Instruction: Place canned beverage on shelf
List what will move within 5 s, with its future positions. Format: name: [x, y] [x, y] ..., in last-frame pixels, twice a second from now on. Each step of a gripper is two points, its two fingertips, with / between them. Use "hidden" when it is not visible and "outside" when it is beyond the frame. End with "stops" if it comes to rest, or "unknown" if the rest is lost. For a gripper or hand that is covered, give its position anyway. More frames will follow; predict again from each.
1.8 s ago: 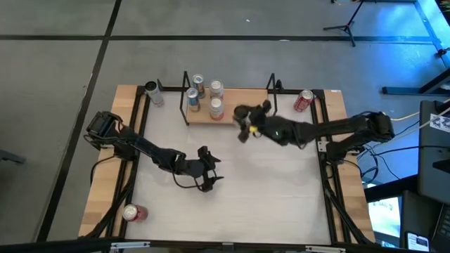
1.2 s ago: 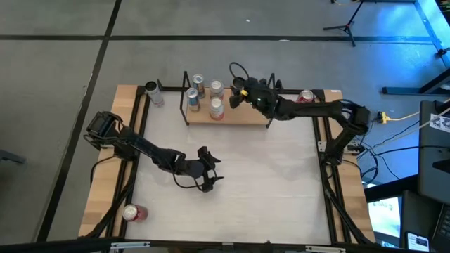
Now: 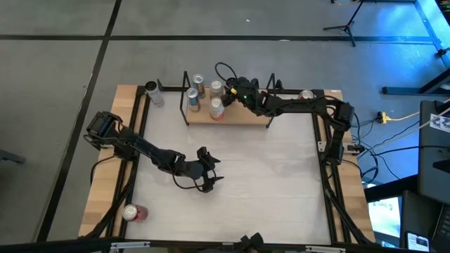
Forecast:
white can with black lid: [231, 92] [234, 105] [236, 154] [240, 160] stops
robot's left gripper: [221, 162]/[224, 177] [221, 162]/[224, 177] [221, 163]/[224, 177] [222, 163]/[224, 178] [222, 163]/[225, 178] [223, 161]/[226, 176] [229, 161]/[232, 176] [229, 152]/[235, 165] [228, 148]/[235, 161] [226, 143]/[234, 155] [225, 159]/[230, 174]
robot's right gripper: [226, 85]/[235, 81] [229, 99]/[237, 91] [231, 155]/[234, 143] [236, 162]/[238, 151] [236, 165]/[238, 151] [242, 161]/[244, 146] [254, 155]/[259, 142] [243, 153]/[249, 140] [245, 159]/[250, 147] [245, 167]/[250, 154] [247, 157]/[254, 144]

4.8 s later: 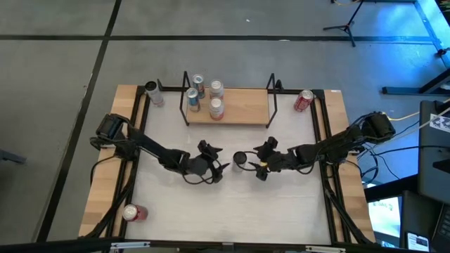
white can with black lid: [239, 162] [239, 162] [239, 162] [239, 162] [239, 162] [239, 162] [239, 162] [239, 162] [239, 151] [238, 125] [238, 99]
robot's left gripper: [223, 150]/[230, 163] [228, 158]/[233, 171] [226, 151]/[233, 164] [224, 147]/[232, 160] [222, 146]/[229, 159] [218, 153]/[224, 166] [218, 154]/[224, 167] [218, 154]/[224, 167] [218, 155]/[224, 168] [218, 158]/[224, 172] [218, 159]/[224, 173]
robot's right gripper: [248, 162]/[253, 149] [244, 156]/[250, 143] [245, 161]/[249, 148] [243, 167]/[247, 154] [244, 171]/[246, 157] [240, 161]/[242, 144] [236, 160]/[238, 144] [237, 166]/[238, 151] [237, 164]/[238, 152] [235, 121]/[238, 109] [238, 83]/[245, 74]

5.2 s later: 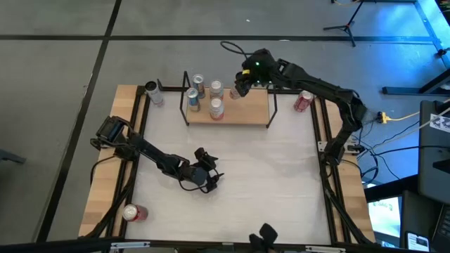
robot's left gripper: [218, 159]/[224, 173] [218, 159]/[224, 173] [218, 159]/[224, 173] [218, 159]/[224, 173] [218, 159]/[224, 173] [220, 161]/[225, 174] [208, 140]/[213, 155] [173, 89]/[186, 100] [152, 81]/[167, 86] [147, 81]/[162, 86] [145, 81]/[160, 87]
robot's right gripper: [237, 81]/[244, 74] [233, 84]/[239, 78] [230, 85]/[237, 79] [229, 86]/[237, 78] [230, 86]/[240, 75] [249, 96]/[257, 82] [258, 120]/[264, 105] [255, 125]/[259, 110] [255, 130]/[256, 113] stops

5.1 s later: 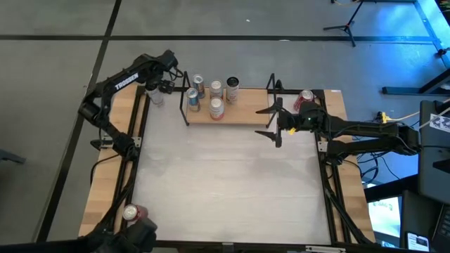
white can with black lid: [154, 94] [155, 96] [159, 97] [158, 101] [162, 112] [176, 138] [202, 160] [207, 169] hidden hidden hidden
robot's left gripper: [145, 83]/[159, 88] [146, 87]/[160, 93] [152, 92]/[165, 98] [153, 93]/[162, 98] [155, 104]/[163, 110] [166, 125]/[172, 134] [198, 149]/[199, 161] [210, 162]/[207, 174] [201, 165]/[200, 177] stops
robot's right gripper: [255, 130]/[256, 113] [255, 131]/[256, 113] [255, 131]/[256, 113] [255, 131]/[256, 113] [255, 131]/[256, 113] [255, 131]/[256, 113] [259, 150]/[253, 132] [259, 177]/[252, 160] [249, 179]/[246, 162] stops

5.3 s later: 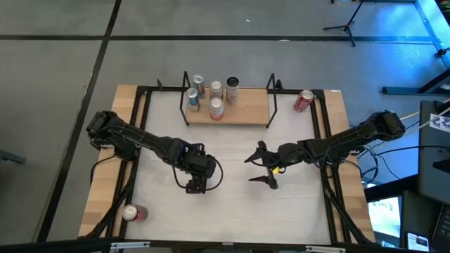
robot's left gripper: [204, 165]/[204, 181] [200, 159]/[201, 176] [186, 172]/[190, 187] [198, 177]/[203, 191] [199, 183]/[203, 198] [205, 184]/[209, 200] [194, 177]/[200, 191] [194, 176]/[199, 190] [194, 172]/[199, 186] stops
robot's right gripper: [248, 179]/[244, 162] [247, 179]/[244, 161] [236, 180]/[233, 163] [217, 161]/[222, 145] [205, 160]/[209, 144] [203, 167]/[206, 150] [206, 176]/[208, 159] [208, 182]/[208, 165] [201, 181]/[201, 162] [197, 181]/[198, 163] [194, 181]/[195, 163]

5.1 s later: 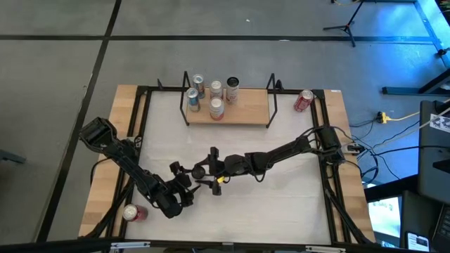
white can with black lid: [200, 176] [210, 166] [223, 144] [237, 114] [234, 111] [233, 108] [232, 107] stops
robot's right gripper: [195, 180]/[195, 164] [200, 175]/[200, 162] [219, 145]/[221, 132] [233, 110]/[237, 99] [230, 105]/[234, 95] [228, 102]/[232, 93] [227, 103]/[231, 93] [227, 104]/[232, 92] [227, 103]/[232, 91] [228, 101]/[235, 89] [229, 99]/[237, 84]

